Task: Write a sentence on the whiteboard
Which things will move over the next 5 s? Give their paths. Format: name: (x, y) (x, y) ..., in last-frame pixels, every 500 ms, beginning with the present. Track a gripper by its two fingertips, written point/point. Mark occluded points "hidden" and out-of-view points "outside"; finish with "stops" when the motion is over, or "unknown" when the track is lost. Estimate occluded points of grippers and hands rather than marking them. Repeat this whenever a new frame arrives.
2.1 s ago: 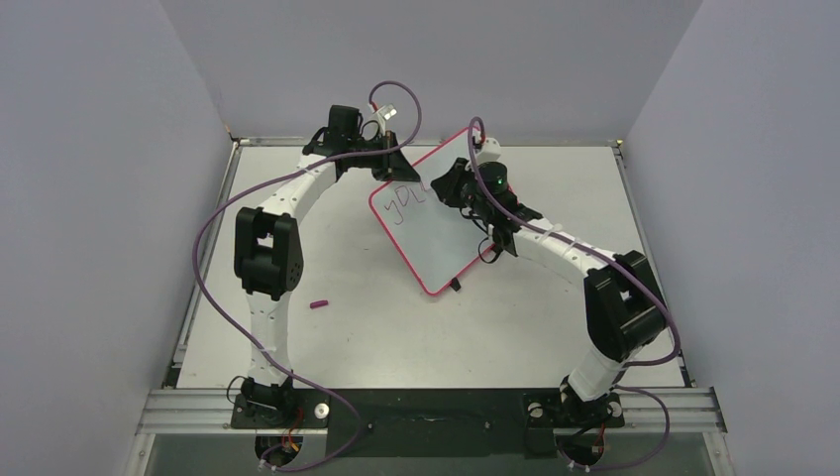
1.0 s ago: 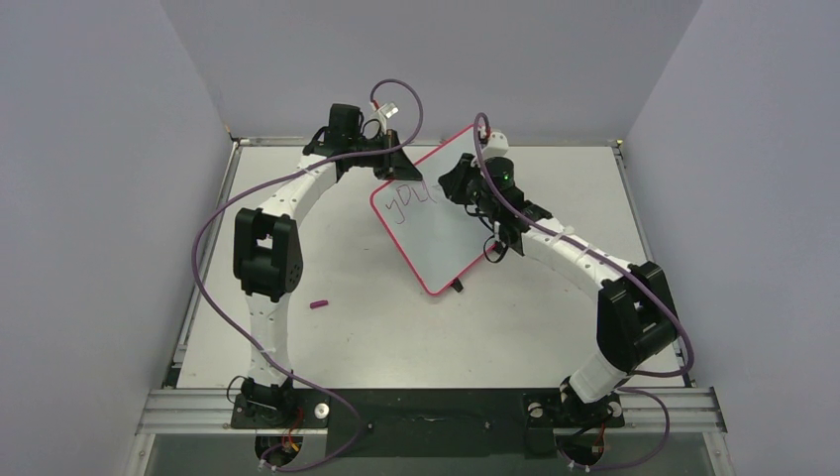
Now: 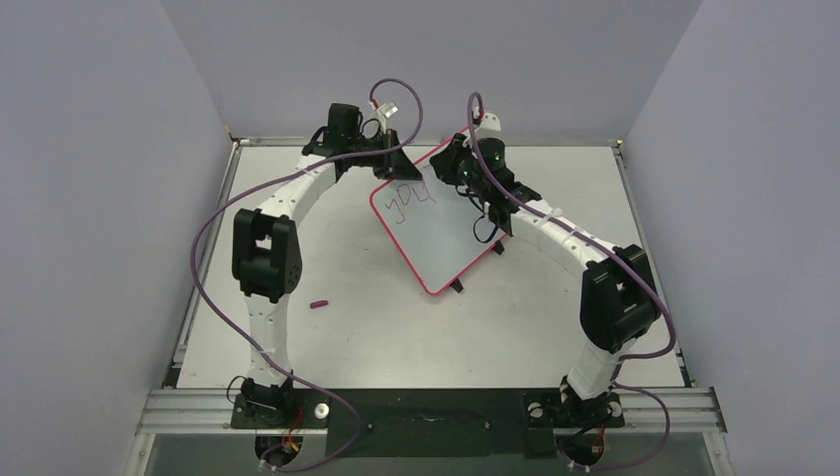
white marker pen: (433, 162) (434, 162) (439, 164) (443, 162) (446, 166) (446, 168) (447, 171) (448, 175) (451, 182) (450, 178) (447, 169)
robot's right gripper: (432, 160)/(436, 160) (434, 159)/(438, 160) (438, 171)/(441, 171) (447, 156)/(450, 156) (446, 166)/(449, 166) (446, 166)/(449, 166) (442, 162)/(446, 163) (445, 173)/(448, 173) (450, 183)/(453, 183) (449, 180)/(452, 180) (446, 170)/(449, 170)

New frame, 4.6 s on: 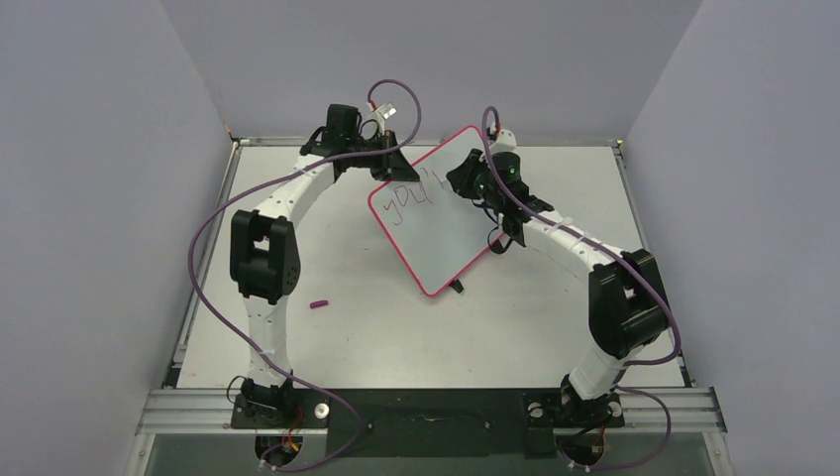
white marker pen: (449, 176) (446, 166) (447, 158) (450, 151) (456, 154) (461, 164) (457, 164) stops
robot's right gripper: (448, 176)/(451, 176) (444, 167)/(447, 167) (443, 159)/(446, 160) (446, 153)/(449, 153) (462, 153)/(465, 154) (462, 161)/(466, 162) (457, 168)/(459, 169) (455, 162)/(458, 163) (457, 163)/(460, 164) (458, 157)/(461, 158) (453, 158)/(456, 159)

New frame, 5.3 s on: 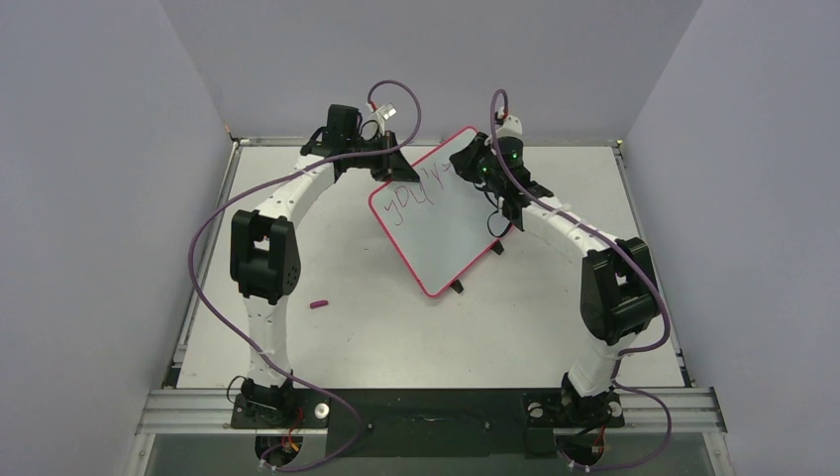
white marker pen: (451, 159) (456, 166) (465, 170) (473, 171) (483, 168) (476, 198) (445, 218) (423, 230) (413, 232) (410, 236) (411, 242)
robot's right gripper: (451, 159)/(454, 160) (453, 168)/(456, 169) (459, 169)/(462, 170) (471, 172)/(475, 173) (484, 164)/(488, 165) (476, 198)/(479, 198) (445, 216)/(448, 216) (420, 235)/(423, 234) (411, 231)/(415, 230) (408, 234)/(411, 233) (410, 241)/(413, 240)

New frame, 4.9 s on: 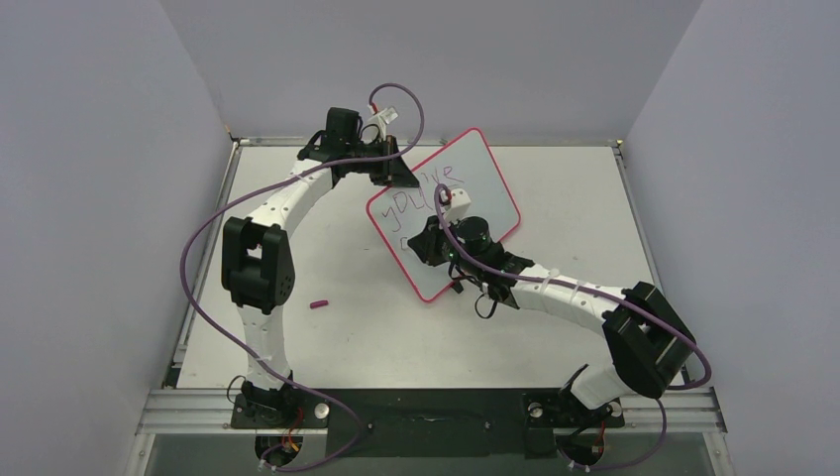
white marker pen: (411, 243) (416, 235) (417, 228) (422, 233) (427, 228) (428, 217) (426, 219) (427, 224) (429, 227) (426, 221) (429, 215)
robot's right gripper: (410, 241)/(413, 240) (417, 233)/(420, 232) (416, 226)/(419, 225) (420, 232)/(423, 231) (429, 230)/(432, 229) (425, 212)/(429, 211) (424, 216)/(427, 215) (426, 223)/(429, 222) (427, 227)/(431, 226) (426, 221)/(429, 220) (426, 214)/(430, 213)

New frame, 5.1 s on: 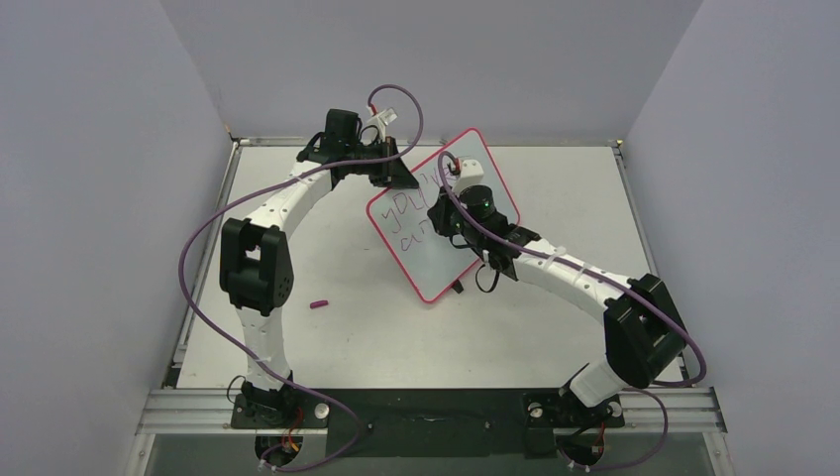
white marker pen: (430, 213) (434, 214) (436, 215) (436, 212) (440, 213) (445, 214) (455, 210) (469, 203) (461, 199) stops
robot's right gripper: (430, 212)/(434, 211) (434, 214)/(437, 213) (435, 218)/(439, 217) (436, 210)/(439, 210) (442, 204)/(446, 204) (446, 212)/(449, 212) (455, 204)/(458, 204) (468, 196)/(470, 197) (462, 196)/(464, 198) (458, 193)/(460, 195) (454, 196)/(456, 197)

